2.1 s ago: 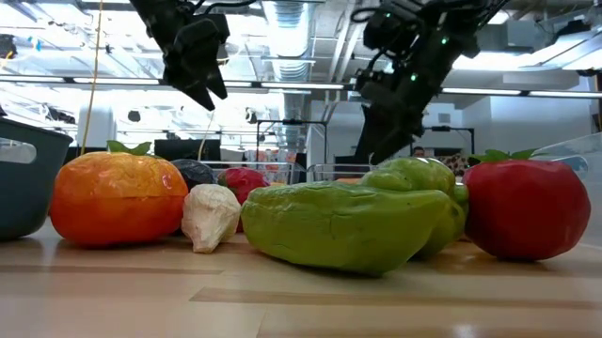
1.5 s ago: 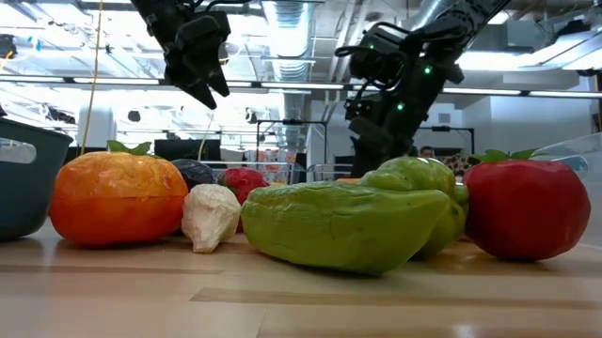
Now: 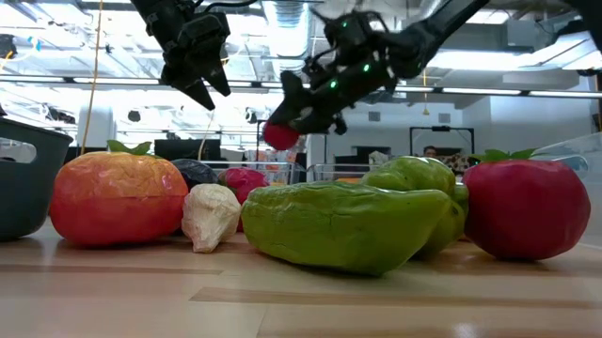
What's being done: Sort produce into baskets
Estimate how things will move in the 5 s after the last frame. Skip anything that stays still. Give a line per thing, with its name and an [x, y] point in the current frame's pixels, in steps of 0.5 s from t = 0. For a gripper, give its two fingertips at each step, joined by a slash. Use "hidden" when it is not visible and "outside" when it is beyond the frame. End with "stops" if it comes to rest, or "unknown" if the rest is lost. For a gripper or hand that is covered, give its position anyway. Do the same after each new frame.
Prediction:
small red tomato: [281, 134] [278, 150] [275, 167] [275, 171] stops
robot's left gripper: [214, 109]/[228, 97] [215, 109]/[228, 96] [215, 109]/[228, 96] [206, 119]/[218, 103] [202, 164]/[210, 161] [204, 199]/[211, 205] [209, 205]/[214, 210] [211, 206]/[214, 209] [218, 194]/[220, 196] [262, 140]/[264, 139] [327, 88]/[333, 87]
robot's right gripper: [271, 120]/[289, 130] [271, 124]/[289, 134] [268, 122]/[292, 135] [276, 83]/[298, 96] [317, 26]/[332, 41] [353, 21]/[363, 38] [352, 19]/[359, 40] [359, 56]/[368, 75] [357, 61]/[366, 82] stops

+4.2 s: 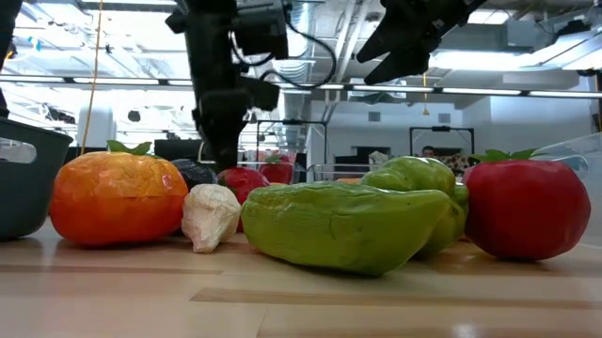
green cucumber: hidden [278, 123] [320, 95] [340, 100] [346, 135] hidden hidden hidden hidden hidden hidden
robot's left gripper: [231, 174]/[233, 175] [288, 117]/[292, 117] [334, 75]/[341, 74] [343, 79]/[351, 77] [347, 123]/[356, 123] [342, 121]/[357, 122] [302, 77]/[313, 74] [239, 13]/outside [215, 39]/[216, 15] [212, 46]/[210, 21] [211, 44]/[208, 19]
robot's right gripper: [357, 61]/[366, 83] [357, 61]/[366, 83] [357, 61]/[366, 82] [356, 59]/[365, 81] [356, 60]/[365, 82] [356, 60]/[365, 82] [357, 61]/[366, 82] [350, 40]/[358, 73] outside/[359, 26] outside/[315, 64] [258, 94]/[291, 134]

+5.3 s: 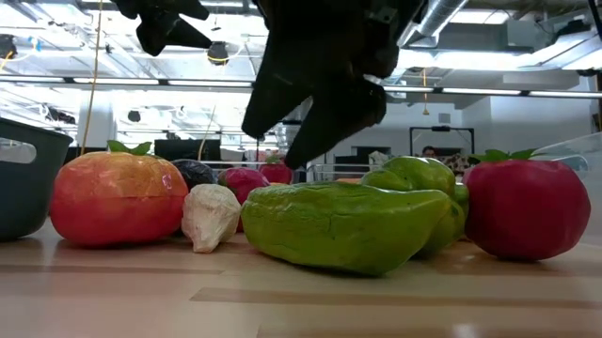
tapered green chayote: [342, 226] [342, 226] [356, 223] [399, 216] [389, 154] [349, 71] [356, 100] hidden hidden hidden hidden
plump ridged green chayote: [411, 207] [411, 207] [414, 207] [425, 207] [418, 207] stops
large red tomato: [526, 207] [526, 207] [528, 207] [557, 207] stops
robot's right gripper: [253, 138]/[291, 168] [256, 181]/[292, 196] [267, 211]/[301, 215] [279, 241]/[304, 237] [273, 150]/[288, 162] [287, 65]/[297, 71] [320, 102]/[329, 100] [338, 123]/[349, 120] stops

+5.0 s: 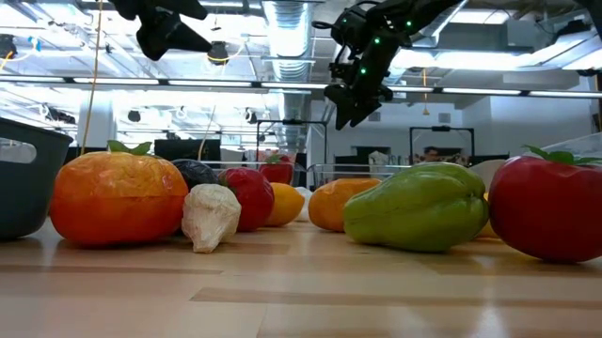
wrinkled red fruit with green leaves: [243, 199] [243, 199] [243, 199] [243, 199] [243, 199] [243, 199] [243, 199] [243, 199] [243, 199] [243, 199] [245, 175]
robot's left gripper: [211, 48]/[207, 19] [213, 56]/[211, 18] [218, 46]/outside [224, 52]/outside [234, 83]/[257, 46] [234, 132]/[265, 121] [229, 168]/[263, 168] [235, 184]/[271, 186] [235, 183]/[271, 186] [235, 199]/[263, 206] [249, 166]/[263, 170]
robot's right gripper: [339, 126]/[353, 123] [340, 114]/[354, 112] [353, 91]/[366, 92] [365, 102]/[377, 105] [356, 77]/[364, 84] [359, 62]/[364, 72] [367, 48]/[367, 61] [376, 46]/[373, 59] [376, 46]/[373, 60] stops

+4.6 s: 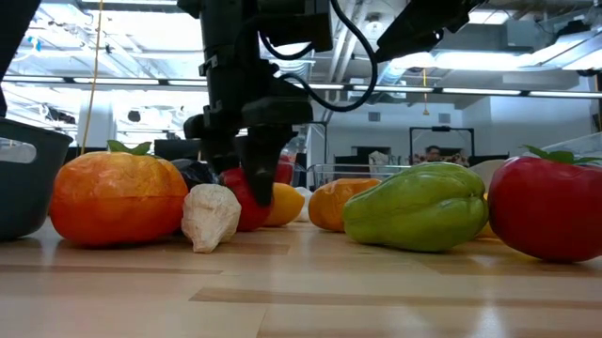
wrinkled red fruit with green leaves: [243, 199] [246, 169] [248, 138] [249, 125] [246, 138] [250, 160] [254, 182] [258, 199] stops
robot's left gripper: [236, 199]/[261, 206] [255, 147]/[266, 152] [255, 102]/[261, 114] [249, 127]/[260, 134] [241, 134]/[255, 139] [241, 134]/[258, 140] [249, 97]/[263, 103] [259, 52]/[271, 48] [253, 49]/[263, 47] [251, 91]/[261, 94] [256, 94]/[270, 92]
robot's right gripper: [378, 49]/[374, 61] [379, 51]/[375, 63] [379, 51]/[375, 63] [379, 51]/[375, 63] [379, 51]/[375, 63] [379, 48]/[377, 64] [398, 27]/[387, 56] [406, 19]/[392, 51] [409, 16]/[394, 50] outside/[452, 11] outside

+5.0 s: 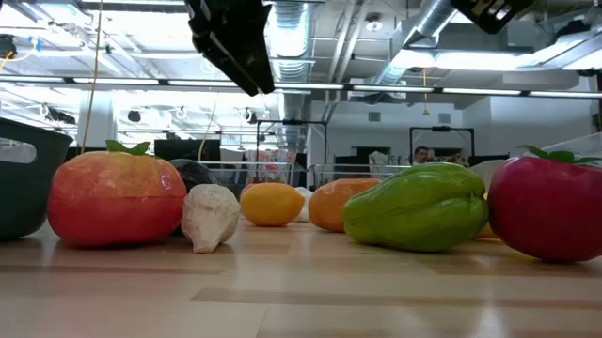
robot's left gripper: [256, 94]/[270, 92] [257, 93]/[272, 91] [257, 93]/[272, 91] [257, 93]/[272, 91] [256, 96]/[269, 91] [233, 102]/[231, 62] stops
robot's right gripper: outside outside outside outside outside outside/[456, 17] outside/[446, 18] outside/[439, 13] outside/[439, 13] outside/[439, 14] outside/[423, 37]

